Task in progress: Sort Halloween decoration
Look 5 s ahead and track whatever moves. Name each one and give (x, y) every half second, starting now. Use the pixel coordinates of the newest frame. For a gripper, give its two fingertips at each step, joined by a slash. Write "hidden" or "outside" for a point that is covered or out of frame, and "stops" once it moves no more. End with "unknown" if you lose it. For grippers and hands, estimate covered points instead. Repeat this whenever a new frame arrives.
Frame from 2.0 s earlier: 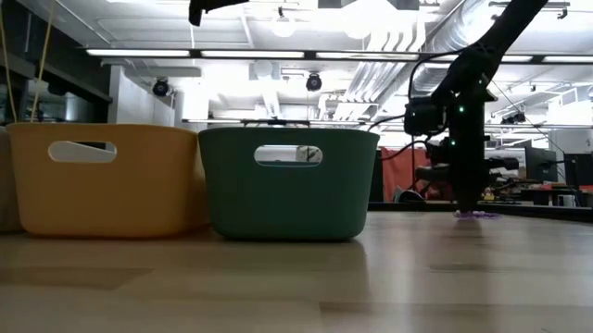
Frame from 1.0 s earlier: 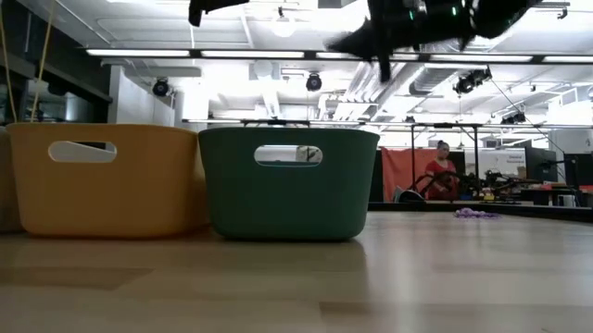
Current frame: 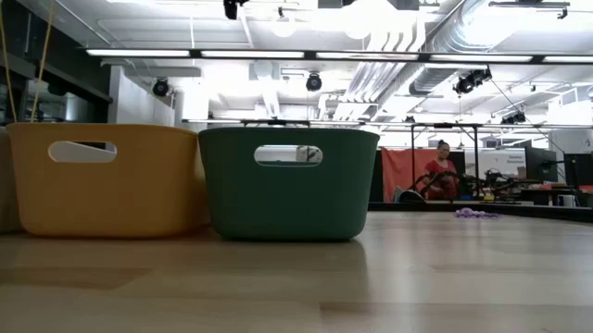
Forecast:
robot's left gripper: outside outside outside outside outside (126, 48)/(126, 48) (61, 152)/(61, 152) (76, 183)/(76, 183) (72, 188)/(72, 189) (69, 175)/(62, 176) outside
robot's right gripper: outside outside outside outside outside (347, 5)/(362, 11) (353, 22)/(368, 27) (354, 24)/(368, 29) (355, 26)/(369, 30) (355, 26)/(369, 30) (346, 17)/(357, 26)

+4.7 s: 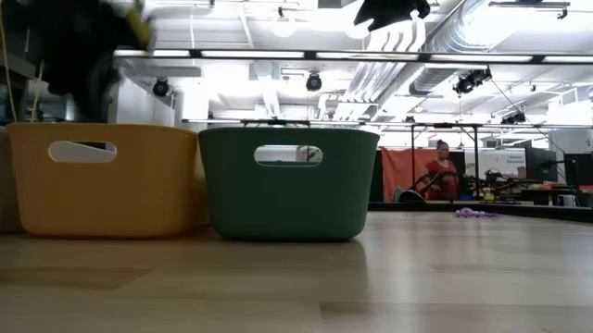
small purple decoration: (466, 212) (466, 212) (466, 212) (466, 212) (466, 212) (466, 212) (466, 212) (465, 212) (430, 169) (395, 126) hidden
robot's left gripper: (114, 117)/(109, 114) outside outside outside outside outside outside outside outside outside outside
robot's right gripper: (353, 23)/(367, 29) (343, 10)/(352, 21) (341, 6)/(350, 19) (435, 135)/(456, 133) (452, 186)/(468, 182) (463, 214)/(475, 207) (465, 212)/(470, 209) (466, 211)/(468, 210) (448, 185)/(448, 185) (349, 65)/(349, 65) outside

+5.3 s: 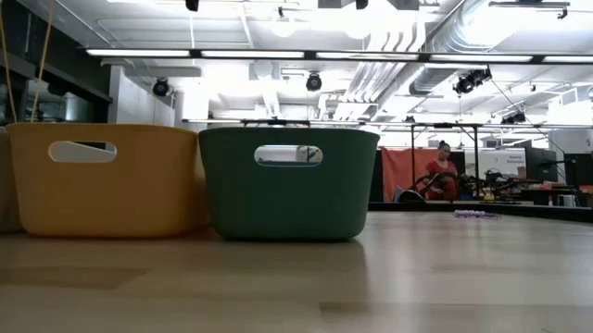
robot's right gripper: outside outside outside outside outside outside outside outside outside outside (339, 2)/(353, 8)

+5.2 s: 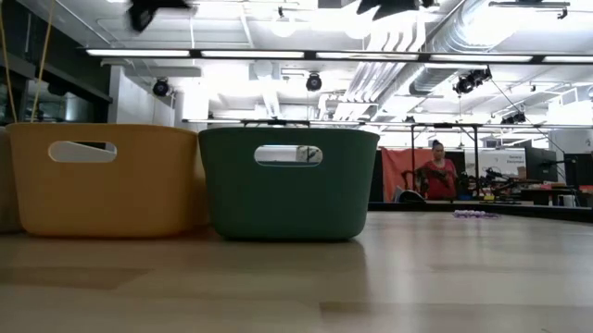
small purple decoration: (193, 9) (68, 105) hidden hidden hidden hidden hidden hidden hidden hidden hidden
robot's left gripper: (185, 21)/(185, 21) (69, 104)/(69, 104) (8, 168)/(8, 168) outside (4, 171)/outside (199, 27)/(201, 19) outside (202, 98)/(211, 96) (138, 175)/(151, 178) (141, 190)/(154, 193) (145, 191)/(152, 193)
robot's right gripper: (361, 16)/(374, 22) (363, 29)/(376, 34) (370, 39)/(383, 42) (370, 38)/(382, 42) (370, 38)/(382, 42) (369, 38)/(381, 42) (361, 30)/(372, 37) stops

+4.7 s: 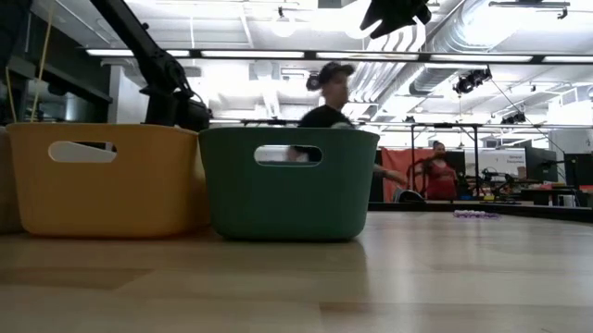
robot's left gripper: (141, 191)/(151, 193) (144, 193)/(152, 194) (144, 197)/(152, 198) (148, 196)/(155, 197) (144, 196)/(151, 198) (145, 196)/(150, 197) (146, 197)/(146, 197) (158, 173)/(158, 173) (208, 75)/(208, 75) outside outside
robot's right gripper: (361, 30)/(372, 38) (361, 30)/(373, 38) (361, 30)/(373, 39) (361, 30)/(373, 39) (361, 30)/(373, 39) (364, 33)/(375, 41) (365, 34)/(377, 43) (365, 34)/(377, 43) (358, 26)/(370, 35) outside outside

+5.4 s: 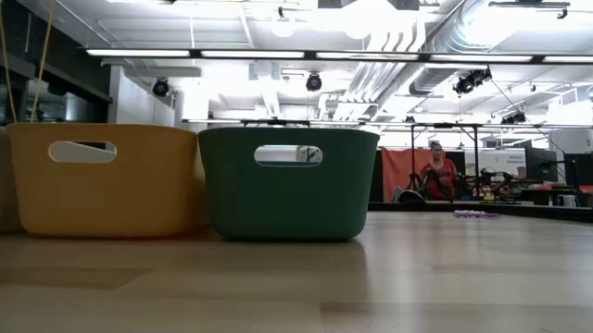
robot's left gripper: outside (100, 83)/(100, 83) (48, 149)/(48, 149) (50, 163)/(51, 163) (145, 71)/(150, 61) outside outside outside outside stops
robot's right gripper: outside outside (321, 0)/(326, 18) outside/(335, 13) outside/(350, 0) outside outside (413, 105)/(432, 107) (460, 186)/(487, 188) (468, 201)/(494, 200) (477, 211)/(491, 209)

